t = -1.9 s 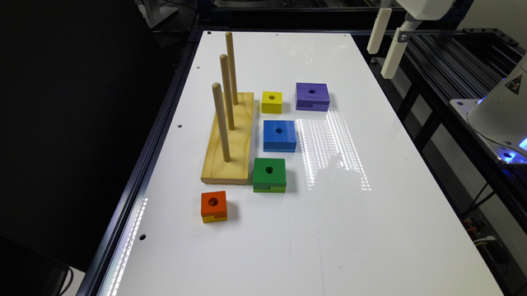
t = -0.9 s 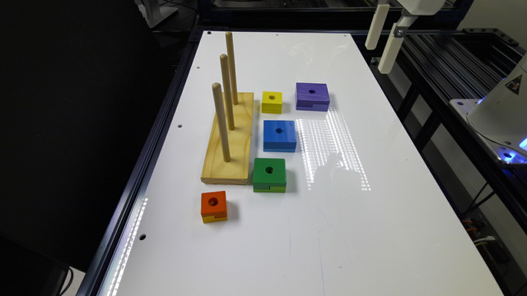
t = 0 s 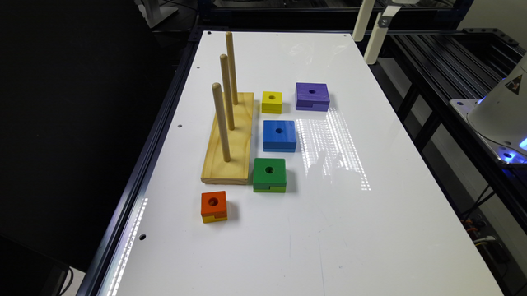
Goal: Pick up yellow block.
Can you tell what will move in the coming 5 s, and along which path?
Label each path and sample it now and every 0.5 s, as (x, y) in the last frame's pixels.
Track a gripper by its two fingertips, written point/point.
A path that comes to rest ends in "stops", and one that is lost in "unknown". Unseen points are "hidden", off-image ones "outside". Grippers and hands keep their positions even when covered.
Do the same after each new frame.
white robot gripper: (370, 62)/(357, 39) (357, 65)/(347, 42) (342, 61)/(333, 39) (331, 59)/(324, 38) (324, 55)/(318, 35) (308, 56)/(303, 35) (298, 55)/(293, 34) (296, 55)/(291, 34) (293, 63)/(289, 42) (287, 71)/(284, 50) (284, 88)/(281, 66)

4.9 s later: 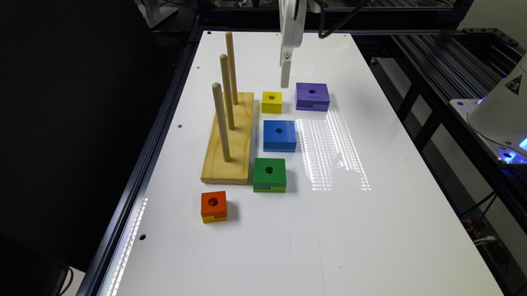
yellow block: (272, 103) (272, 103) (272, 103) (272, 103) (272, 103) (272, 103) (272, 103) (272, 102) (273, 99) (273, 93) (276, 79)
white robot gripper: (284, 86)/(282, 64) (283, 95)/(281, 73) (281, 105)/(279, 82) (278, 112)/(276, 89) (274, 114)/(273, 90) (274, 118)/(273, 95) (273, 118)/(273, 95) (273, 116)/(272, 99) (273, 112)/(272, 97) (273, 106)/(272, 91) (276, 92)/(275, 77)

